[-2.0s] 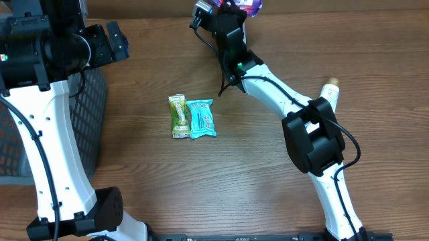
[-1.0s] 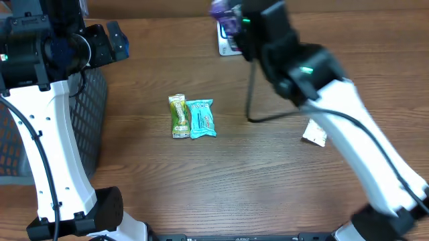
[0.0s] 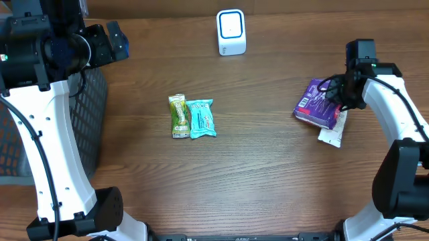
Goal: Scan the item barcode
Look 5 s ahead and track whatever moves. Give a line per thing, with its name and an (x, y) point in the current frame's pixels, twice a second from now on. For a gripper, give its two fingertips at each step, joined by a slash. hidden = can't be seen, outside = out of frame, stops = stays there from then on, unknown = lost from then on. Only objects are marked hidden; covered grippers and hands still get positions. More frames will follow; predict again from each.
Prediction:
teal packet: (201, 118) (201, 118) (201, 118) (201, 118) (201, 114) (220, 110) (225, 109) (219, 107) (216, 111) (253, 110) (268, 127)
robot's right gripper: (334, 96)/(343, 99) (302, 66)/(329, 73) (222, 111)/(242, 111) (208, 130)/(221, 132) (210, 129)/(215, 130) (240, 121)/(240, 121) (239, 102)/(255, 109) (230, 108)/(240, 113) (232, 111)/(232, 111) (275, 103)/(275, 103) (284, 113)/(284, 113)

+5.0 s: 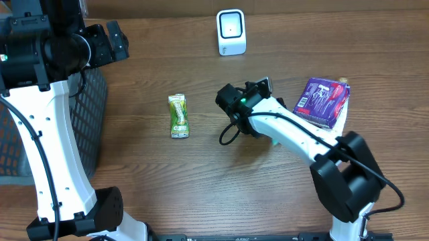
teal packet: (268, 127) (249, 135) (260, 123) (271, 110) (272, 107) (267, 109) (267, 109) (267, 109) (267, 108) (267, 119) (267, 119)
robot's right gripper: (284, 113)/(284, 113) (253, 128)/(253, 128) (274, 104)/(274, 104) (280, 80)/(280, 80) (249, 117)/(266, 100) (261, 110)/(276, 99) (261, 110)/(273, 101) (266, 106)/(273, 101) (268, 106)/(271, 103) (238, 108)/(238, 108) (243, 114)/(264, 106)

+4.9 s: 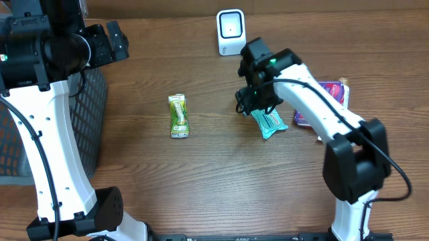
teal packet: (267, 119) (265, 119) (253, 117) (225, 112) (217, 120) (223, 131) (231, 133) (237, 135) (236, 135) (234, 133) (231, 129)
robot's right gripper: (243, 111)/(263, 104) (247, 117)/(265, 105) (260, 108)/(261, 107) (212, 112)/(213, 112) (208, 110)/(208, 110) (219, 125)/(219, 125) (236, 119)/(243, 121) (248, 98)/(263, 98) (232, 116)/(264, 124) (242, 139)/(254, 148) (239, 115)/(256, 124)

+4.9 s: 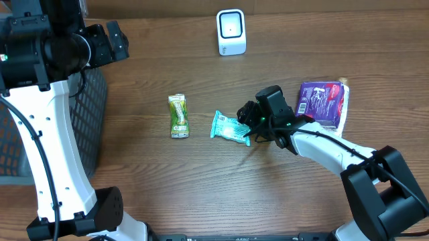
teal packet: (231, 129) (231, 129) (223, 126) (216, 123) (208, 120) (219, 120) (226, 120) (223, 119) (233, 105) (242, 86) (251, 60)
robot's right gripper: (239, 114)/(255, 123) (242, 123)/(261, 133) (230, 124)/(246, 134) (220, 123)/(232, 131) (223, 123)/(224, 124) (236, 117)/(236, 117) (241, 119)/(249, 122) (234, 123)/(239, 126) (236, 122)/(236, 122) (256, 92)/(256, 92) (268, 60)/(268, 60)

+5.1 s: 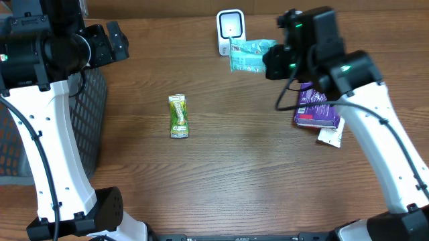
teal packet: (253, 55) (251, 13) (241, 4) (243, 4) (238, 9) (238, 9) (238, 10) (260, 43) (288, 78) (311, 91) (320, 96)
robot's right gripper: (266, 59)/(266, 59) (261, 11)/(261, 11) (245, 7)/(245, 7) outside (244, 12)/(244, 12) (245, 8)/(245, 8) (246, 9)/(246, 9) (231, 28)/(231, 28) (303, 84)/(303, 84) (345, 105)/(347, 107) (331, 86)/(359, 108)

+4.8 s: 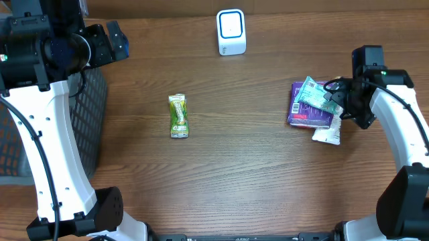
green snack packet: (178, 116) (178, 116) (178, 116) (178, 116) (179, 116) (197, 114) (228, 111) (246, 110) stops
robot's right gripper: (333, 99)/(357, 118) (298, 67)/(324, 88) (211, 92)/(239, 99) (176, 118)/(199, 120) (178, 126)/(190, 127) (197, 128)/(198, 128) (249, 113)/(253, 112) (235, 116)/(258, 110) (232, 109)/(252, 102) (250, 93)/(250, 93) (248, 101)/(248, 101)

